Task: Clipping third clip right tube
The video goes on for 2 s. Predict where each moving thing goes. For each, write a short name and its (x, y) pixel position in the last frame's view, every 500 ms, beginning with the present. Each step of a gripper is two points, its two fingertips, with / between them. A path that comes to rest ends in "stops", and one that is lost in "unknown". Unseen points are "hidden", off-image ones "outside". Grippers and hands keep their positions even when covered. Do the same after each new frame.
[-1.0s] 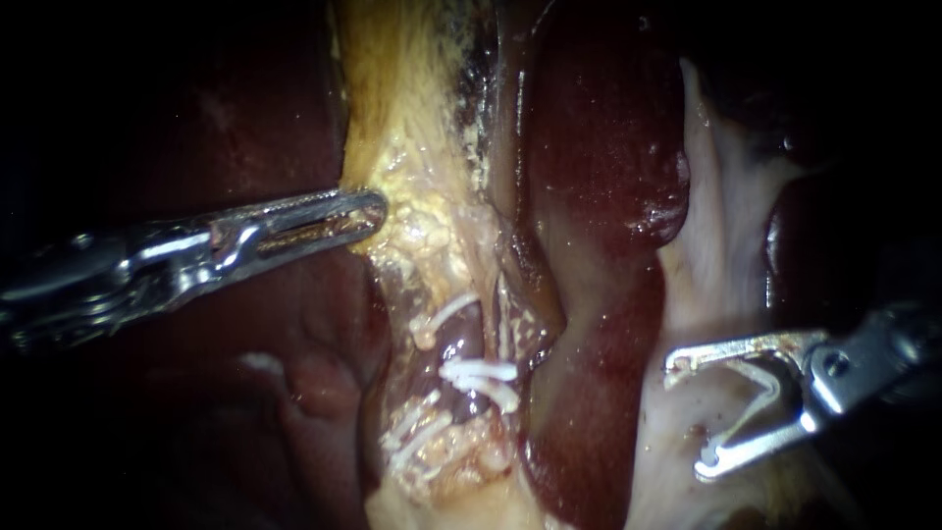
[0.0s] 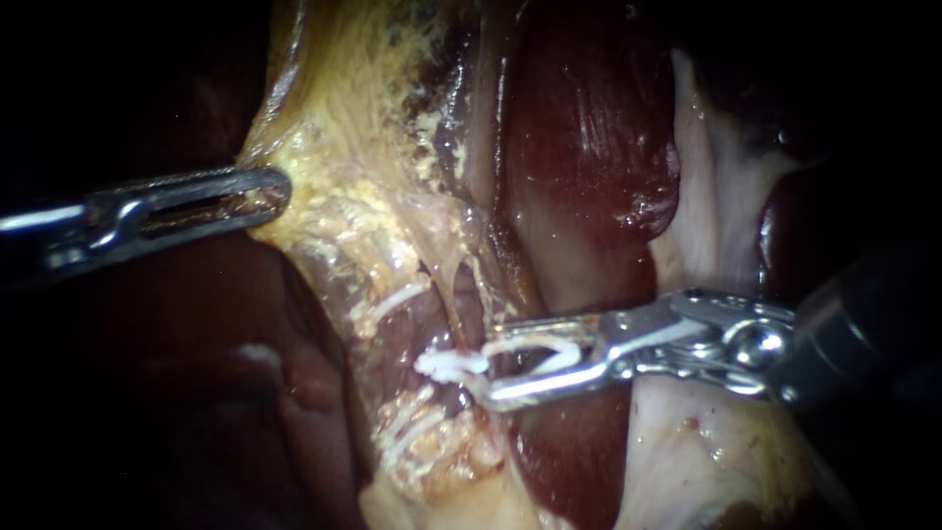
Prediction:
white surgical clip: (530, 361) (500, 314) (453, 321) (440, 312) (446, 322)
right gripper: (487, 331)/(484, 399) (459, 294)/(453, 343) (418, 302)/(409, 352) (409, 299)/(393, 331) (409, 319)/(403, 333)

